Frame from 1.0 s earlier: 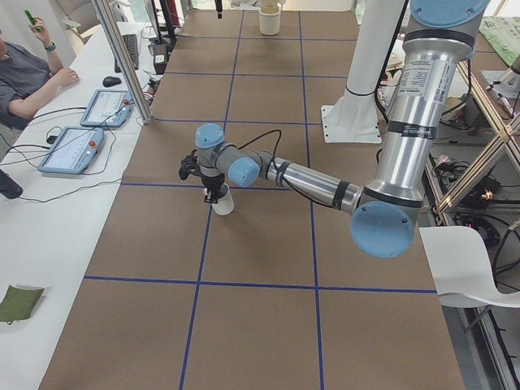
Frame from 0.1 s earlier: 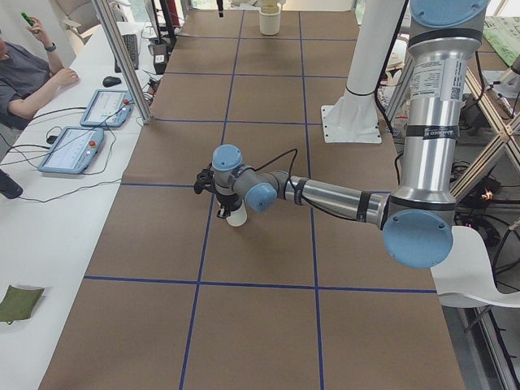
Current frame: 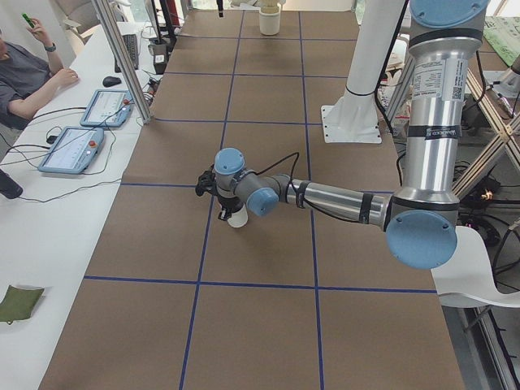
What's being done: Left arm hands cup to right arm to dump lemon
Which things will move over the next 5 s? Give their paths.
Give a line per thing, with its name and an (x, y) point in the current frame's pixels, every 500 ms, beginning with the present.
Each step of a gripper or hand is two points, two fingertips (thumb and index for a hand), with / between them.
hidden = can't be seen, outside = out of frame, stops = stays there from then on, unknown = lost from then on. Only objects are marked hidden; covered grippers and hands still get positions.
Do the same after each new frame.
green-handled reacher stick: (28, 21) (34, 26) (40, 34) (44, 46) (42, 44) (39, 42) (37, 40) stops
hand on the left: (27, 28)/(31, 20) (32, 31)/(38, 26) (37, 37)/(44, 33) (44, 48)/(50, 43) (46, 51)/(52, 46) (47, 53)/(54, 49) (48, 56)/(55, 52) (49, 56)/(56, 53) stops
hand on the right: (72, 71)/(79, 78) (72, 71)/(79, 78) (72, 70)/(79, 78) (71, 69)/(78, 76) (68, 67)/(75, 71) (65, 64)/(73, 66) (63, 62)/(71, 63) (63, 63)/(70, 63) stops
robot's left gripper: (228, 216)/(229, 215) (229, 217)/(230, 216) (225, 222)/(231, 208) (212, 239)/(224, 218) (214, 275)/(226, 249) (218, 289)/(228, 260) (222, 288)/(231, 258) stops
robot's right gripper: (222, 17)/(220, 10) (222, 17)/(220, 10) (222, 17)/(221, 9) (224, 17)/(223, 9) (229, 16)/(228, 9) (244, 9)/(243, 2) (257, 10)/(256, 2) stops

